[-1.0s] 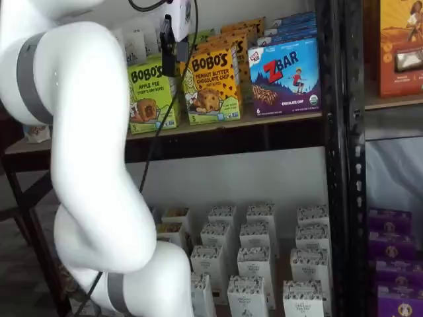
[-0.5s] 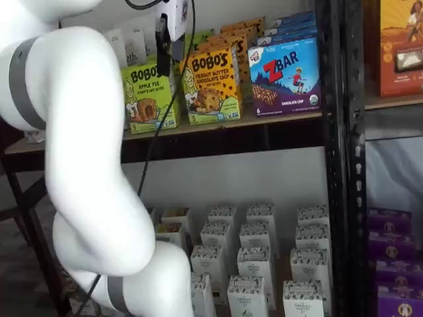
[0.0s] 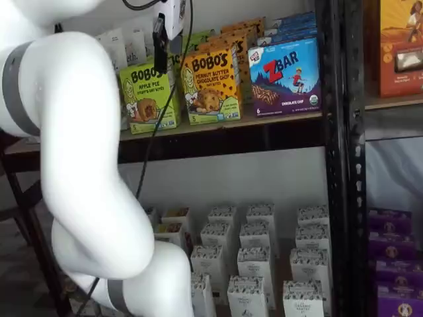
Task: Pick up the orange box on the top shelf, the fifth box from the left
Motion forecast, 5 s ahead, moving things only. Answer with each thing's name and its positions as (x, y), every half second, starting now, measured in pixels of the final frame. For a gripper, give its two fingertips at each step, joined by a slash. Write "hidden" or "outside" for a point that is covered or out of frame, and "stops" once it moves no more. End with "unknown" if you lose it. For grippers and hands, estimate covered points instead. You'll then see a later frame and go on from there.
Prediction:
gripper: (163, 69)/(177, 53) (167, 62)/(181, 43) (176, 56)/(189, 35) (186, 58)/(198, 37) (194, 65)/(204, 45) (200, 71)/(209, 52) (201, 76)/(210, 59) stops

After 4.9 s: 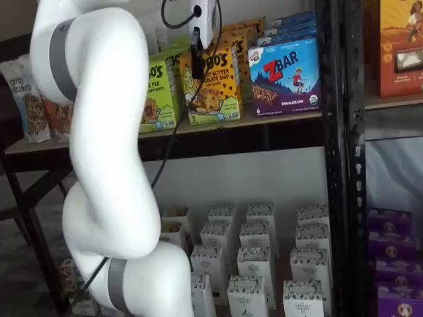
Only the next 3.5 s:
orange Bobo's peanut butter chocolate chip box: (211, 85) (211, 85) (211, 85) (211, 85) (211, 84) (207, 84) (200, 87) (195, 91)
gripper: (200, 76)/(209, 59) (201, 76)/(208, 63) (201, 76)/(208, 63) (202, 75)/(207, 66) (203, 74)/(208, 66) (200, 72)/(205, 65) (192, 73)/(197, 66) (185, 78)/(191, 71)

